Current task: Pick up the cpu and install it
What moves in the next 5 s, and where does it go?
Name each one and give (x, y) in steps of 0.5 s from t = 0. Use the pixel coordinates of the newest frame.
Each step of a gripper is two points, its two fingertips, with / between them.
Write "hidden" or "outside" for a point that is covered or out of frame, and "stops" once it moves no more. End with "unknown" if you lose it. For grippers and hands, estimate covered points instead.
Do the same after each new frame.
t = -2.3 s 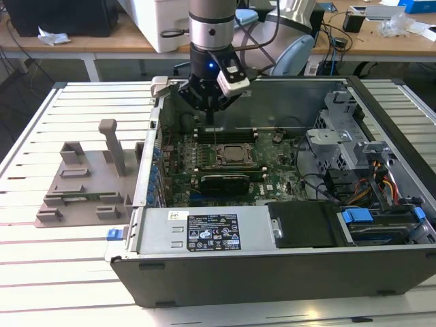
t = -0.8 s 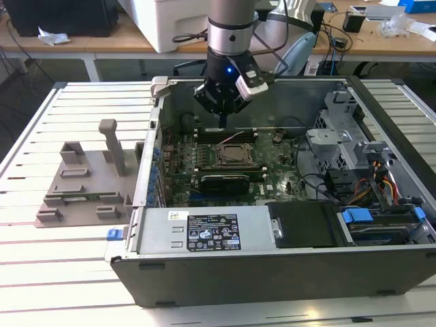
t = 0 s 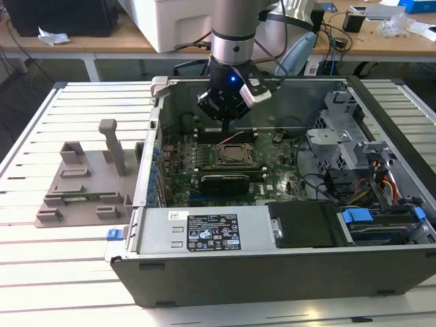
gripper: (224, 131)/(224, 131) (224, 133)/(224, 133) (227, 135)/(227, 135) (229, 137)/(229, 137) (232, 138)/(232, 138) (236, 140)/(235, 140) (237, 141)/(237, 141) (238, 142)/(237, 142) (238, 141)/(238, 141) (238, 140)/(238, 140) (239, 144)/(239, 144)

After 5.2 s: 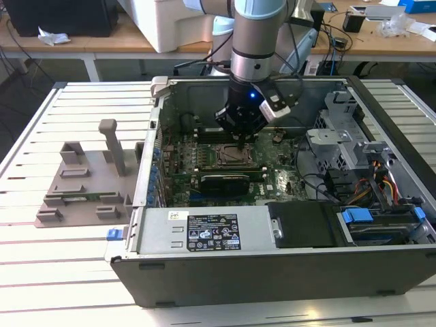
gripper: (240, 146)/(239, 146) (240, 148)/(240, 148) (240, 146)/(240, 146) (241, 144)/(240, 144) (241, 141)/(241, 141) (241, 137)/(241, 137) (242, 135)/(241, 135) (242, 134)/(242, 134) stops

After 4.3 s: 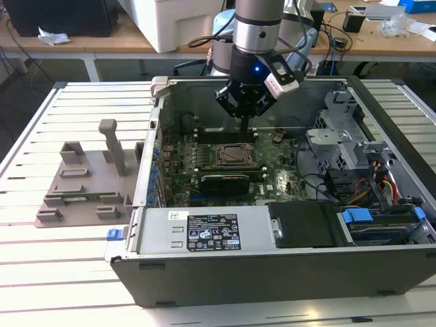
gripper: (242, 130)/(242, 130) (242, 130)/(242, 130) (242, 130)/(242, 130) (242, 131)/(242, 131) (243, 134)/(243, 134) (243, 137)/(243, 137) (244, 140)/(243, 140) (244, 144)/(243, 144) (244, 148)/(243, 148) (243, 150)/(243, 150) (242, 154)/(241, 154)

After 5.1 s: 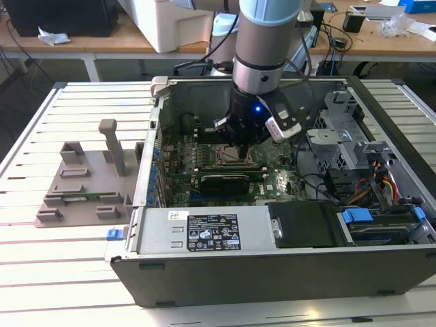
gripper: (241, 155)/(241, 155) (235, 159)/(235, 159) (229, 164)/(228, 164) (225, 166)/(225, 166) (219, 167)/(219, 167) (215, 167)/(215, 167) (214, 166)/(213, 166) (213, 163)/(213, 163) (213, 159)/(213, 159) (217, 158)/(217, 158) (223, 157)/(223, 157)

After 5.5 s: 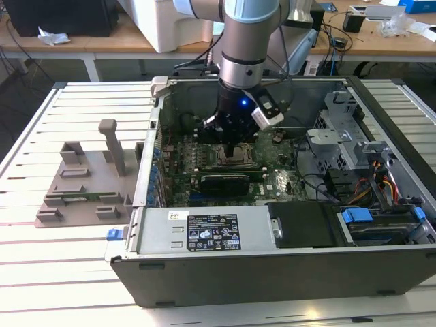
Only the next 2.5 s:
gripper: (228, 155)/(228, 155) (233, 153)/(232, 153) (238, 152)/(238, 152) (240, 145)/(239, 145) (241, 132)/(241, 132) (241, 129)/(241, 129)

